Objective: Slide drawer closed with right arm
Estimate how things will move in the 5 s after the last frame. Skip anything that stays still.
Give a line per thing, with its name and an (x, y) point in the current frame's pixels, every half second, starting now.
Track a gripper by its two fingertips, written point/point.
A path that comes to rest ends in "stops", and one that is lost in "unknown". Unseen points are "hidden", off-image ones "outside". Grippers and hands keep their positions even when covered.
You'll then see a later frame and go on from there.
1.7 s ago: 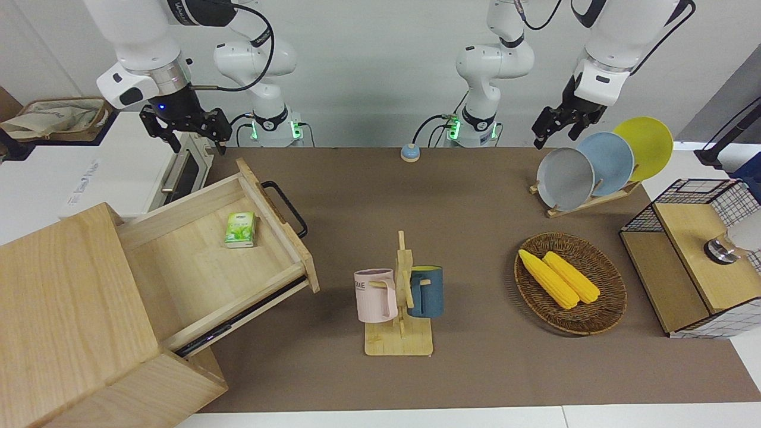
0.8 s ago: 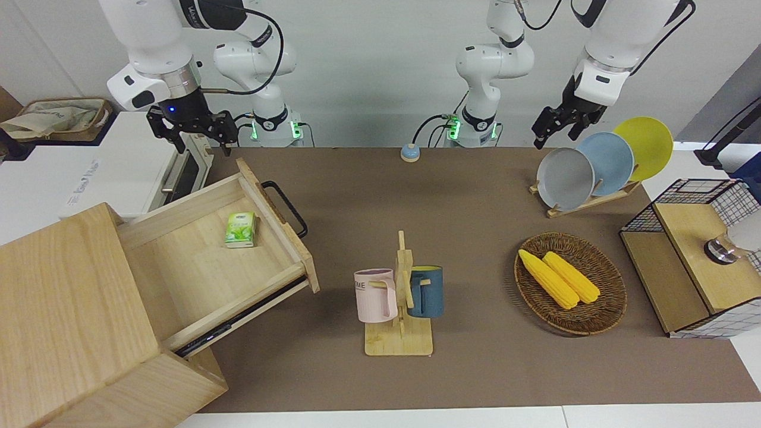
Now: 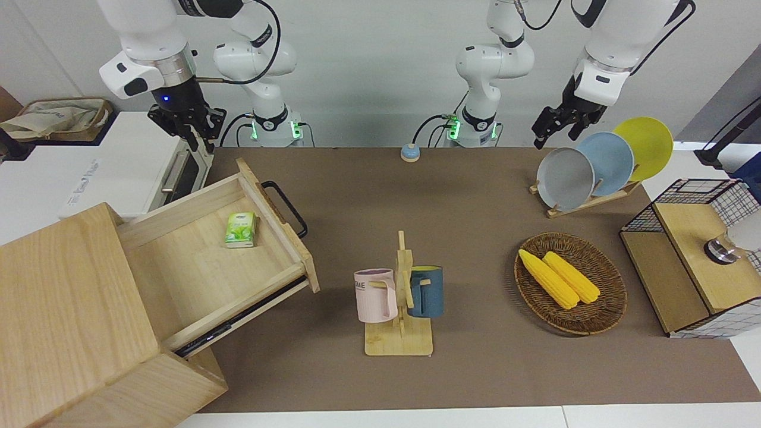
wooden drawer with black handle: (214, 257) (214, 257) (214, 257) (214, 257) (214, 257) (214, 257) (214, 257) (207, 260) (200, 264) (190, 269) (163, 283)
small green packet: (240, 229) (240, 229) (240, 229) (240, 229) (240, 229) (240, 229) (240, 229) (233, 233) (227, 236) (216, 242) (188, 256)
left gripper: (195, 151)/(210, 152) (203, 149)/(208, 149) (226, 142)/(231, 142) (251, 138)/(256, 138) (295, 175)/(300, 175) (310, 196)/(314, 196) (325, 218)/(329, 216) (316, 230)/(321, 229) (307, 243)/(312, 242) (293, 255)/(299, 253) (262, 261)/(268, 259)

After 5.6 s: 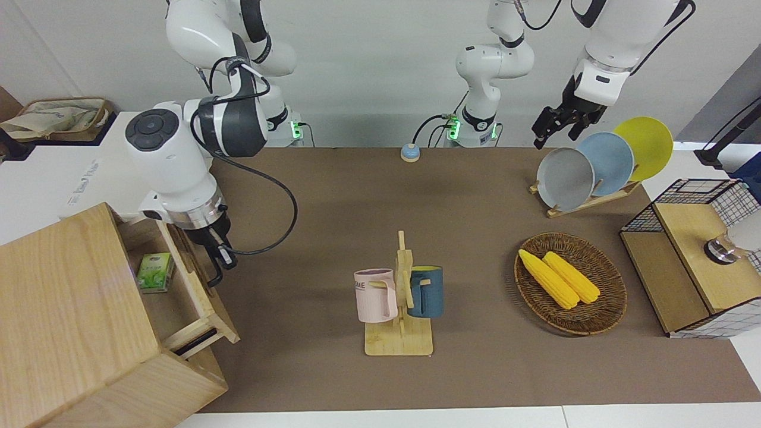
wooden drawer with black handle: (132, 300) (119, 306) (107, 313) (96, 319) stops
left gripper: (225, 269)/(231, 266) (209, 270)/(215, 268) (194, 271)/(200, 269) (181, 272)/(187, 270) (183, 271)/(189, 268) (211, 261)/(217, 259) (247, 229)/(252, 227) (229, 183)/(233, 183) (212, 167)/(222, 168) (195, 165)/(219, 167) (181, 162)/(226, 165)

